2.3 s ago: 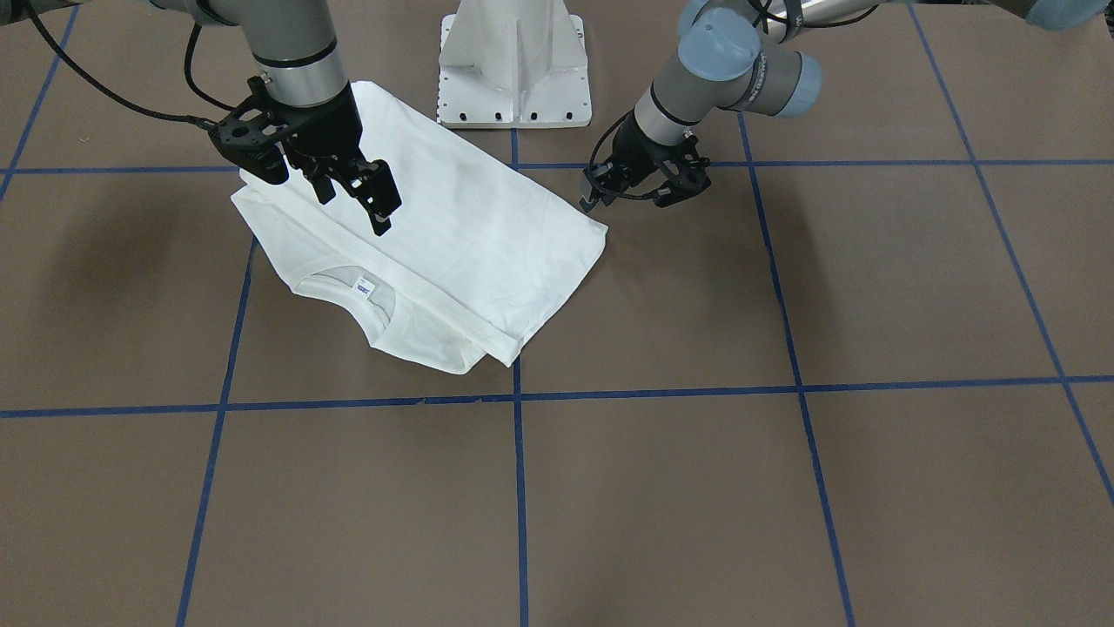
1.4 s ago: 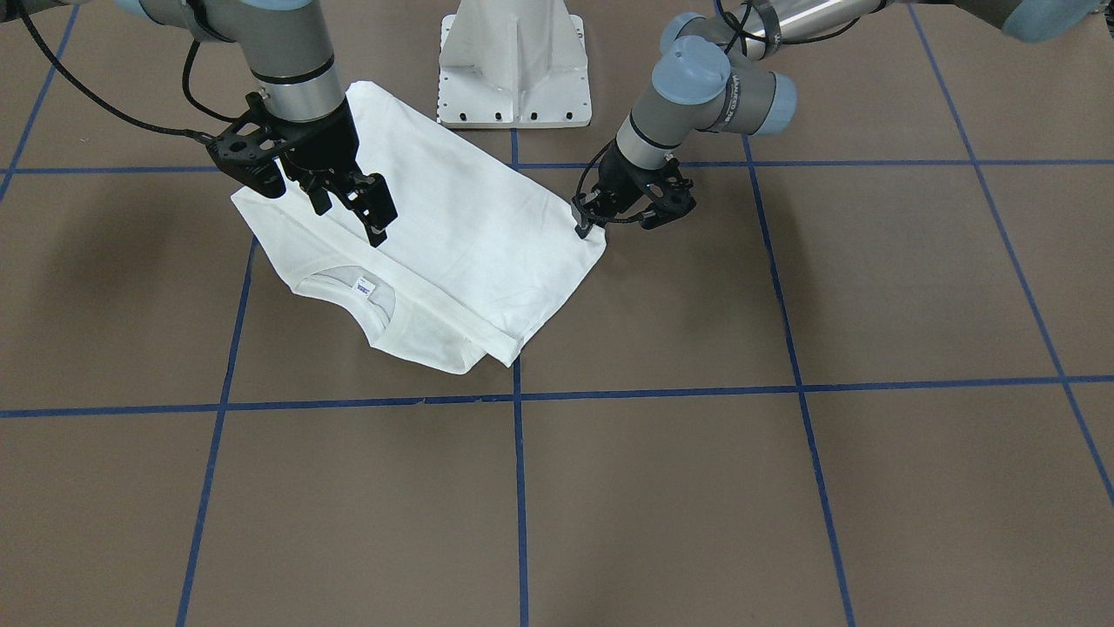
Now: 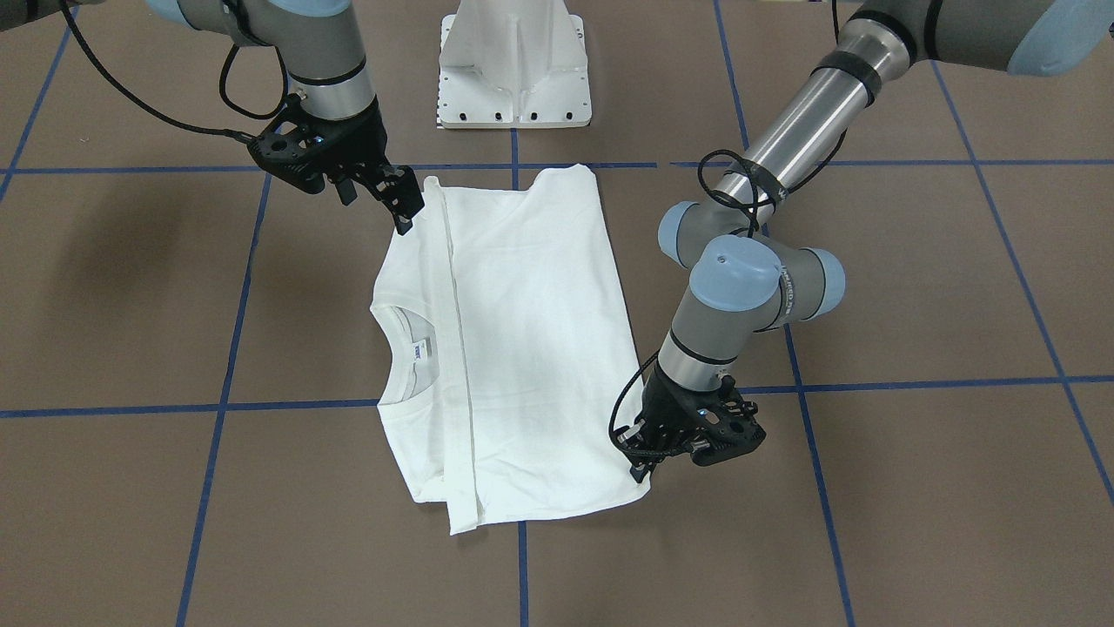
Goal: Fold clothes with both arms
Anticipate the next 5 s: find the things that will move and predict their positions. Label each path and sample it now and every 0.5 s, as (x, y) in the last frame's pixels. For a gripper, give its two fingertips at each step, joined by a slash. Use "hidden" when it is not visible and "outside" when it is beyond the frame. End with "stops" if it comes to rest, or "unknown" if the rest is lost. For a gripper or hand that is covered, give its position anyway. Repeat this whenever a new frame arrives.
robot's left gripper: (639, 476)/(637, 476) (635, 461)/(609, 465) (649, 409)/(623, 410) (651, 402)/(626, 403) (656, 402)/(630, 403) (657, 402)/(632, 403) (663, 402)/(638, 403) stops
robot's right gripper: (404, 231)/(353, 204) (428, 217)/(375, 195) (461, 202)/(404, 192) (454, 190)/(398, 191) (459, 187)/(405, 191) (446, 196)/(393, 199) (399, 200)/(343, 204) (404, 197)/(346, 197) (454, 207)/(404, 192) (444, 222)/(404, 198) (437, 224)/(402, 201)

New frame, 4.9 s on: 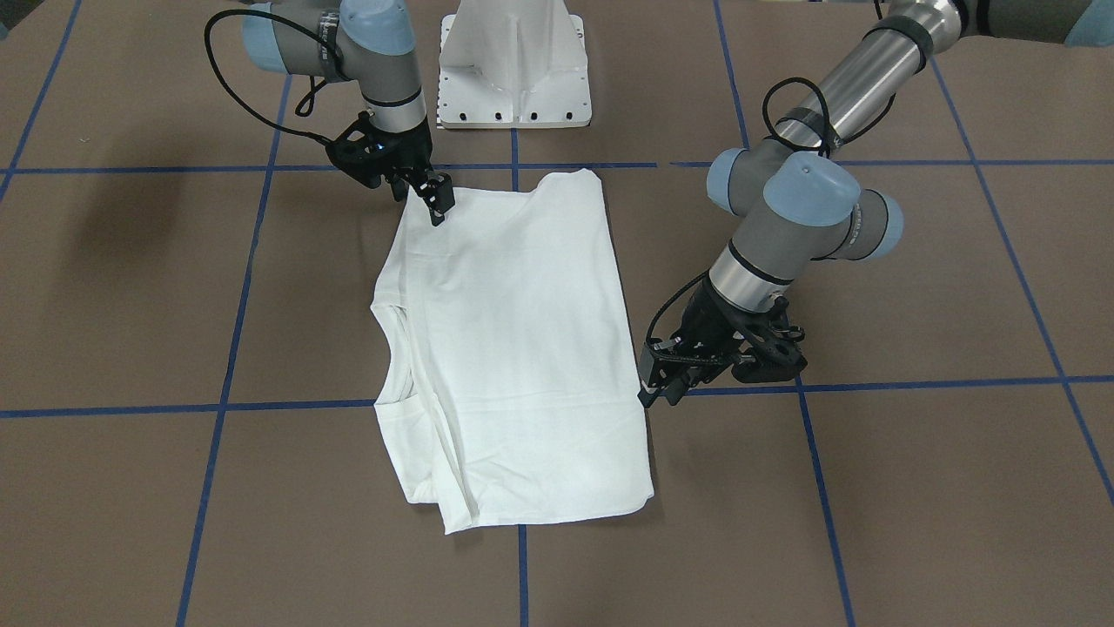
white T-shirt: (513, 357) (512, 355) (512, 353) (512, 353) (512, 352) (512, 351) (512, 350) (512, 350) (512, 349) (513, 311) (515, 264)
robot's left gripper: (667, 402)/(642, 404) (667, 402)/(642, 404) (664, 399)/(639, 400) (651, 339)/(629, 340) (630, 238)/(611, 240) (606, 190)/(587, 193) (598, 180)/(579, 183) (600, 177)/(576, 182) (589, 178)/(584, 179) (583, 123)/(581, 123) (574, 62)/(573, 62)
robot's right gripper: (437, 224)/(402, 201) (427, 220)/(411, 210) (425, 210)/(423, 209) (428, 202)/(425, 200) (429, 199)/(427, 197) (428, 197)/(426, 196) (429, 197)/(427, 195) (431, 196)/(428, 194) (430, 195)/(428, 193) (435, 166)/(433, 165) (422, 114)/(419, 113)

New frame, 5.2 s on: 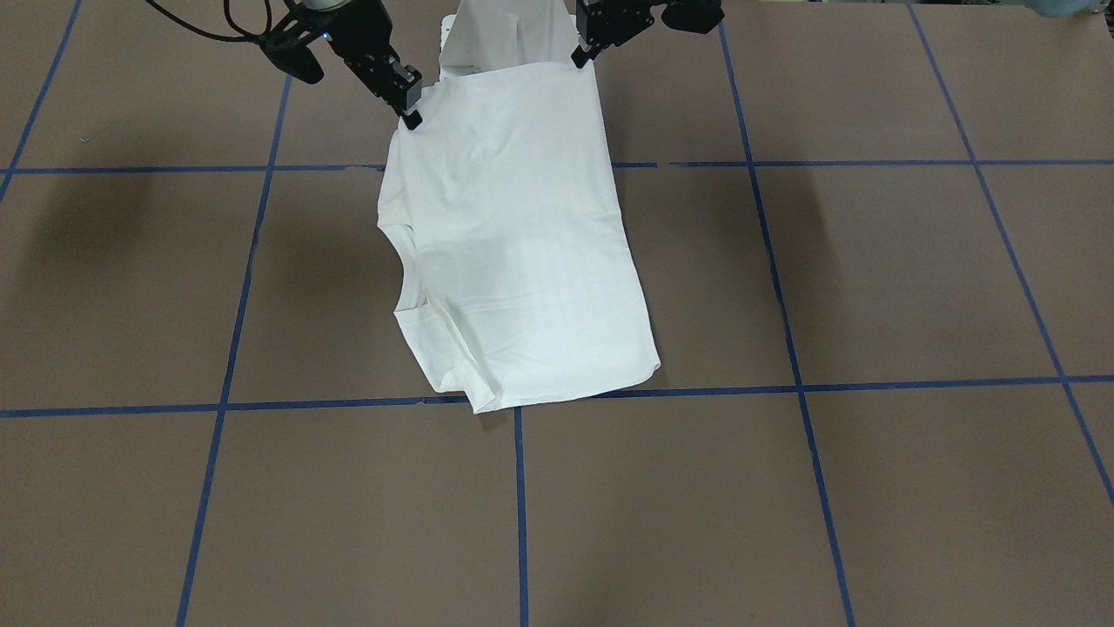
white T-shirt: (515, 242) (522, 286) (527, 318) (524, 323) stops
robot's left gripper: (578, 70)/(576, 70) (599, 190)/(597, 189) (628, 282)/(626, 282) (715, 398)/(680, 402) (753, 398)/(699, 399) (850, 385)/(790, 369) (1005, 355)/(934, 330) outside/(1058, 300) outside/(1095, 289) outside outside
robot's right gripper: (417, 129)/(414, 128) (421, 238)/(418, 236) (448, 332)/(445, 330) (439, 446)/(413, 431) (358, 477)/(299, 449) (167, 454)/(100, 442) outside outside outside outside outside

